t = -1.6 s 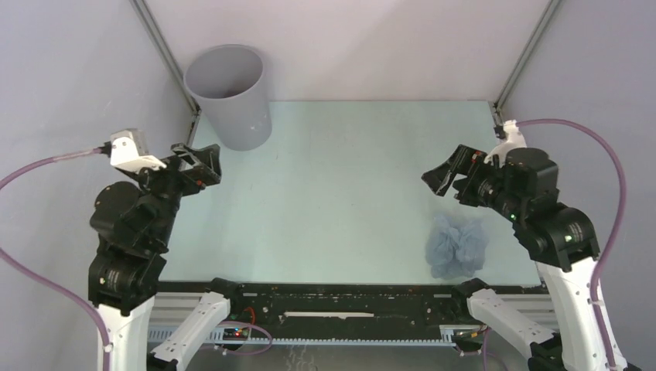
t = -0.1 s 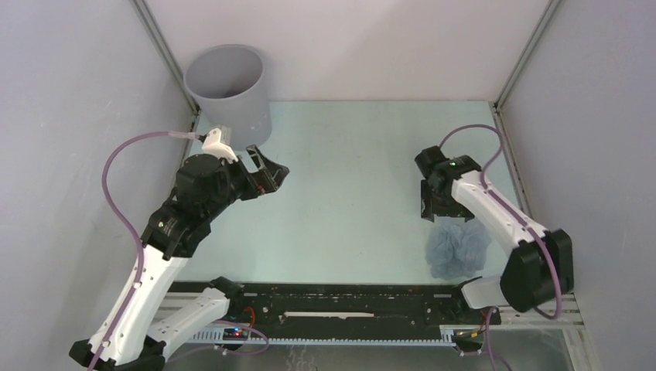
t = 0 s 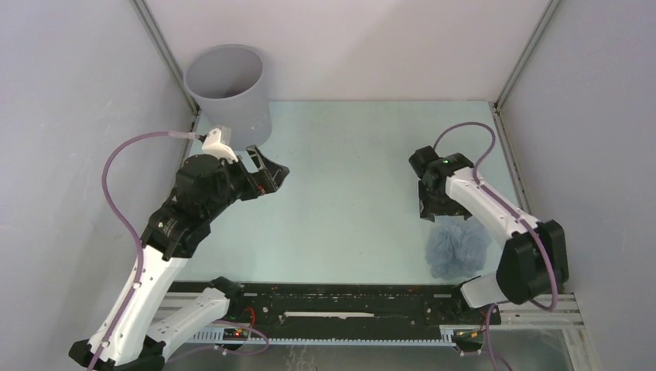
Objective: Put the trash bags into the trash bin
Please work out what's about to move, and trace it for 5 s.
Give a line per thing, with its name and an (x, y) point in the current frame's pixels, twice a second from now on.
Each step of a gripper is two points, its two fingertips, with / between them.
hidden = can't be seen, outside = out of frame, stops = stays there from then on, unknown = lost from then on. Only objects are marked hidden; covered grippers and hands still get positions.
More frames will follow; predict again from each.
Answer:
light blue plastic bag: (456, 246) (456, 246) (456, 246) (454, 246) (442, 243) (377, 232) (363, 232) (363, 233) (353, 232) (344, 217) (341, 220)
robot's left gripper: (261, 175)/(287, 168) (259, 176)/(285, 169) (259, 176)/(285, 169) (261, 176)/(287, 170) (264, 191)/(287, 183) (283, 200)/(301, 189) (327, 201)/(346, 196) (350, 192)/(367, 190) (363, 191)/(363, 191) (352, 181)/(352, 181) (354, 188)/(354, 188)
robot's right gripper: (437, 219)/(466, 217) (441, 221)/(466, 214) (435, 223)/(452, 218) (436, 220)/(455, 214) (431, 213)/(431, 213) (383, 193)/(383, 193) (366, 183)/(366, 183) (365, 182)/(365, 182) (374, 176)/(375, 178) (375, 175)/(390, 202) (379, 164)/(393, 191)

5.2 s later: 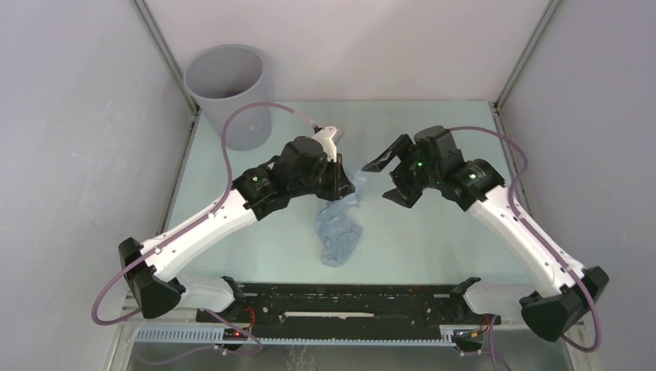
light blue plastic bag: (340, 220) (343, 230) (356, 234) (363, 219) (368, 205) (370, 198) (373, 197) (376, 196) (377, 196) (376, 196) (359, 207)
robot's left gripper: (354, 189)/(354, 189) (359, 195)/(359, 195) (359, 197)/(359, 197) (336, 190)/(361, 198) (305, 207)/(323, 200) (331, 210)/(340, 200) (336, 202)/(341, 188) (343, 204)/(347, 191) (345, 202)/(348, 189) (344, 189)/(344, 189) (308, 210)/(308, 210)
robot's right gripper: (365, 170)/(383, 194) (352, 178)/(374, 199) (347, 185)/(362, 197) (357, 183)/(357, 183) (369, 172)/(369, 172) (373, 161)/(373, 161) (374, 159)/(374, 159) (377, 156)/(377, 156) (379, 155)/(379, 155) (382, 160)/(382, 160) (395, 197)/(395, 197)

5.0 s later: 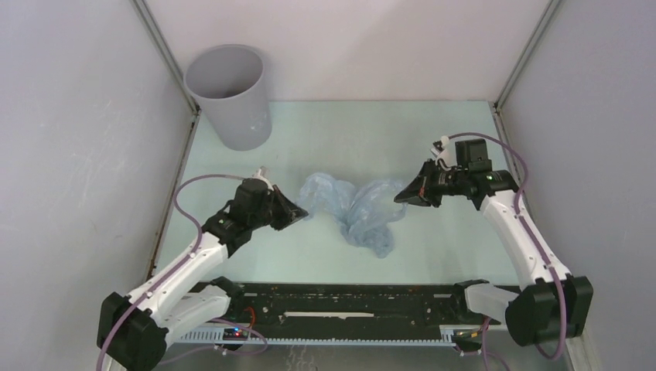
light blue plastic bag: (358, 208) (348, 149) (325, 163) (337, 151) (334, 174) (335, 190) (339, 198) (335, 205) (332, 207) (338, 205) (345, 191)
robot's left gripper: (306, 213)/(306, 213) (296, 138)/(296, 138) (269, 154)/(269, 154) (287, 169)/(287, 169) (272, 151)/(272, 151) (288, 192)/(288, 192) (292, 176)/(292, 176) (297, 173)/(297, 173) (299, 172)/(299, 172) (295, 175)/(295, 175) (291, 191)/(291, 191)
robot's right gripper: (396, 199)/(396, 199) (382, 106)/(382, 106) (387, 143)/(387, 143) (376, 165)/(376, 165) (397, 154)/(397, 154) (390, 205)/(390, 205) (395, 228)/(413, 225) (374, 231)/(401, 226) (356, 246)/(381, 234) (368, 240)/(368, 240) (387, 200)/(387, 200)

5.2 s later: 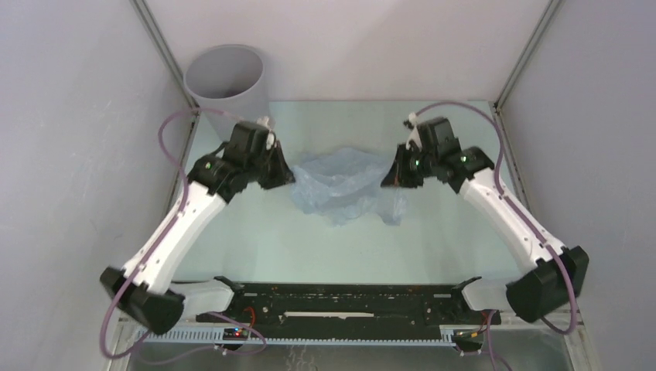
light blue plastic bag: (347, 184) (360, 105) (369, 130) (388, 169) (406, 203) (401, 208) (406, 200) stops
robot's left gripper: (295, 178)/(295, 178) (274, 135)/(274, 135) (291, 187)/(291, 187) (276, 167)/(300, 161) (223, 145)/(245, 123) (221, 118)/(221, 94) (231, 108)/(230, 100) (226, 102)/(224, 90) (226, 99)/(223, 86) (226, 99)/(225, 93) (230, 103)/(230, 103)
robot's right gripper: (383, 183)/(383, 183) (406, 146)/(406, 146) (379, 194)/(379, 194) (405, 180)/(405, 180) (424, 188)/(424, 188) (426, 181)/(426, 181) (435, 175)/(435, 175) stops

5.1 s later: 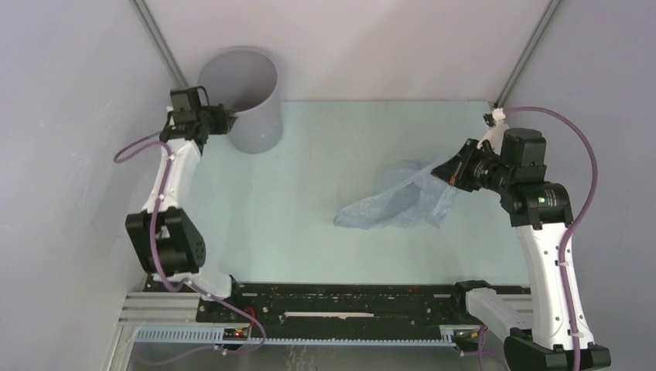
light blue plastic bag: (402, 197) (408, 204) (401, 216) (400, 217) (399, 217) (396, 219) (390, 224) (396, 226) (407, 227) (410, 229) (409, 199)
grey trash bin: (242, 99) (300, 134) (319, 146) stops
robot's left gripper: (236, 112)/(236, 112) (281, 155)/(281, 155) (297, 170)/(297, 170) (295, 184)/(303, 162) (310, 199)/(326, 202) (333, 223)/(349, 235) (338, 239)/(338, 239) (356, 206)/(356, 206) (372, 189)/(372, 189) (378, 174)/(378, 174) (370, 133)/(370, 133)
robot's right gripper: (434, 170)/(434, 170) (437, 173)/(437, 173) (435, 182)/(435, 182) (433, 185)/(433, 185) (431, 184)/(431, 184) (430, 185)/(430, 185) (428, 196)/(431, 197) (436, 225)/(467, 233) (439, 247)/(468, 259) (436, 255)/(445, 258) (449, 201)/(449, 201)

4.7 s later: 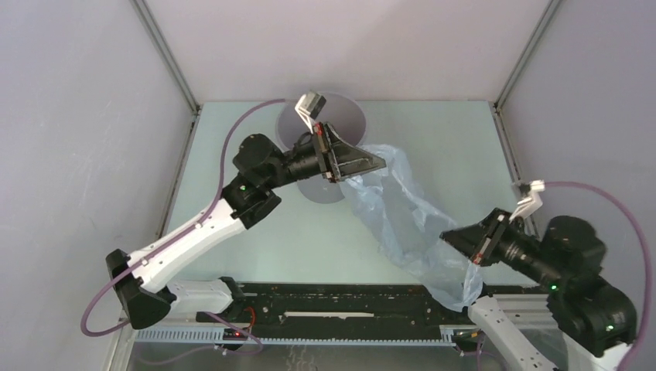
light blue plastic bag: (412, 223) (404, 184) (382, 150) (359, 115) (333, 86) (329, 80) (349, 86) (355, 89) (352, 100) (354, 107) (355, 118)
robot's left gripper: (385, 162)/(385, 162) (339, 93)/(339, 93) (274, 22)/(274, 22) (365, 33)/(365, 33) outside outside (360, 19)/(360, 19) (312, 55)/(325, 42) (242, 67)/(249, 56) (287, 95)/(295, 85) (306, 124)/(315, 117)
robot's right gripper: (441, 232)/(441, 232) (432, 165)/(432, 165) (351, 89)/(351, 89) (401, 88)/(401, 88) (382, 49)/(382, 49) (386, 55)/(386, 55) (403, 70)/(403, 70) (403, 77)/(403, 77) (401, 80)/(401, 80) (394, 84)/(394, 84) (388, 84)/(388, 84)

